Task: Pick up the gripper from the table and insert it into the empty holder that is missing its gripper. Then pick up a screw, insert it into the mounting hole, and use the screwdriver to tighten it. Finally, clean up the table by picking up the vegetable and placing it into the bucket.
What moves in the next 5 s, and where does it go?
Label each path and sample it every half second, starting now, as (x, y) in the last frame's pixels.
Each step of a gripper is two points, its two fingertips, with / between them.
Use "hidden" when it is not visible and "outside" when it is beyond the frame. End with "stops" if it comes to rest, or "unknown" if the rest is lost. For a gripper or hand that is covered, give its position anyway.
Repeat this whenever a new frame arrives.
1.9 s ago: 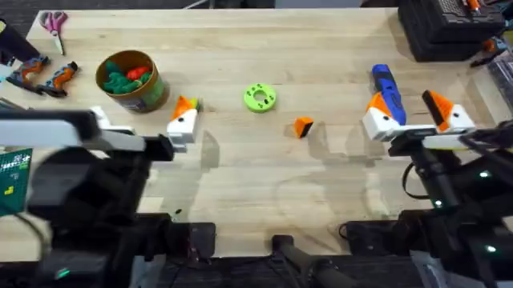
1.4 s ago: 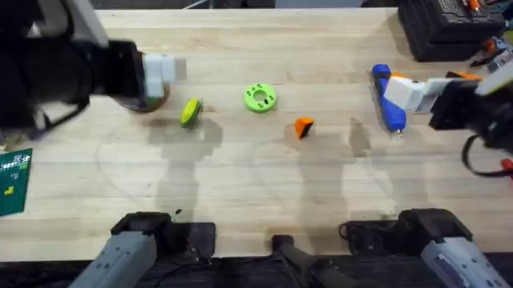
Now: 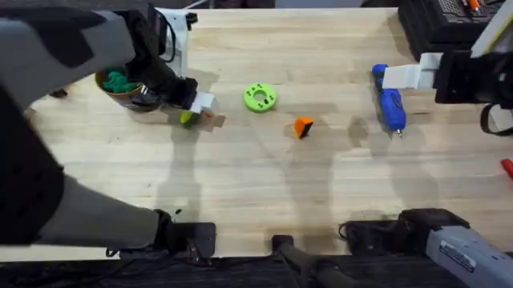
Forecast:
left gripper: (168, 106)/(213, 117) (172, 109)/(214, 119) (179, 108)/(205, 114) (171, 85)/(206, 94) (148, 57)/(211, 68) (147, 62)/(219, 79) (153, 74)/(232, 103) (165, 91)/(237, 117) (178, 100)/(244, 127) (181, 101)/(246, 129) (186, 104)/(249, 134)

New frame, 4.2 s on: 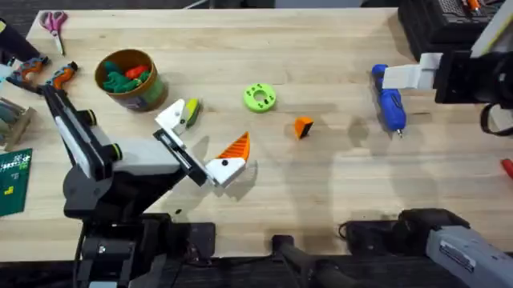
orange gripper fingertip with black pad: (303, 127) (303, 127) (303, 127) (303, 127) (303, 127) (303, 127) (303, 127) (303, 127) (289, 120) (272, 110) (254, 101)
left gripper: (183, 100)/(248, 131) (180, 102)/(245, 128) (191, 106)/(251, 138) (192, 106)/(252, 140) (194, 106)/(254, 143) (195, 106)/(255, 145) stops
right gripper: (386, 82)/(442, 82) (386, 82)/(442, 82) (386, 82)/(442, 82) (372, 88)/(428, 85) (359, 93)/(413, 88) (320, 111)/(370, 100) (289, 132)/(330, 116) (283, 137)/(321, 119) (274, 125)/(303, 114) (264, 111)/(281, 109) (253, 96)/(260, 103)

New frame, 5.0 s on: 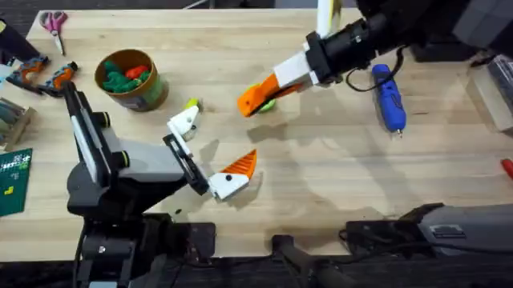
orange gripper fingertip with black pad: (254, 101) (228, 114) (218, 123) (217, 123) (215, 121) (210, 124) (209, 124) (206, 121) (202, 118) (197, 120) (198, 120)
left gripper: (196, 106)/(256, 149) (199, 107)/(257, 152) (199, 107)/(257, 153) (199, 107)/(257, 153) (199, 107)/(257, 153) (198, 107)/(257, 152) (198, 107)/(256, 151) (197, 107)/(256, 149) (192, 105)/(252, 142) stops
right gripper: (253, 96)/(260, 103) (236, 104)/(242, 111) (227, 113)/(233, 120) (226, 113)/(232, 121) (224, 110)/(230, 118) (219, 113)/(226, 121) (216, 113)/(224, 121) (213, 108)/(221, 117) (207, 105)/(216, 115) (200, 107)/(208, 118) (198, 110)/(205, 120)

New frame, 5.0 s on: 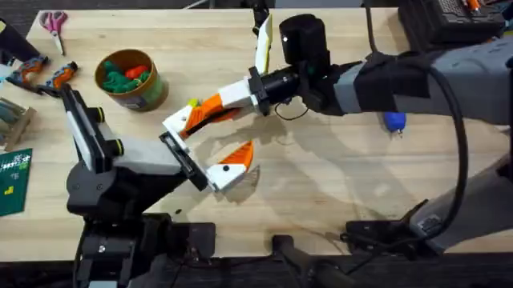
orange gripper fingertip with black pad: (198, 120) (200, 121) (202, 122) (206, 123) stops
left gripper: (192, 106)/(252, 140) (194, 107)/(253, 144) (196, 107)/(255, 147) (217, 113)/(258, 153) (232, 118)/(260, 156) stops
right gripper: (198, 110)/(205, 120) (199, 111)/(207, 121) (201, 113)/(210, 122) (221, 93)/(229, 109) (248, 70)/(257, 90) (271, 78)/(296, 85) (277, 97)/(313, 88) (261, 100)/(295, 89) (249, 103)/(281, 90) (252, 104)/(278, 93) (258, 106)/(274, 98)

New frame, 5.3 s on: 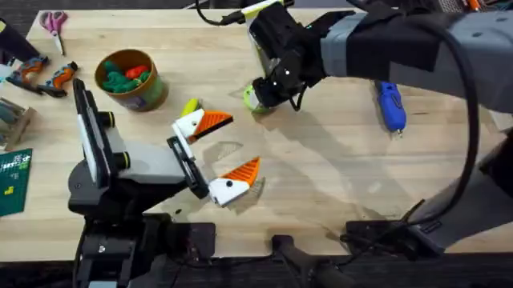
small black screw: hidden hidden hidden (256, 78) (225, 94) hidden hidden hidden hidden hidden hidden
right gripper: (258, 106)/(273, 98) (263, 103)/(268, 101) (262, 97)/(267, 95) (253, 77)/(258, 74) (222, 93)/(227, 90) (199, 108)/(204, 106) (189, 118)/(194, 116) (192, 122)/(196, 120) stops

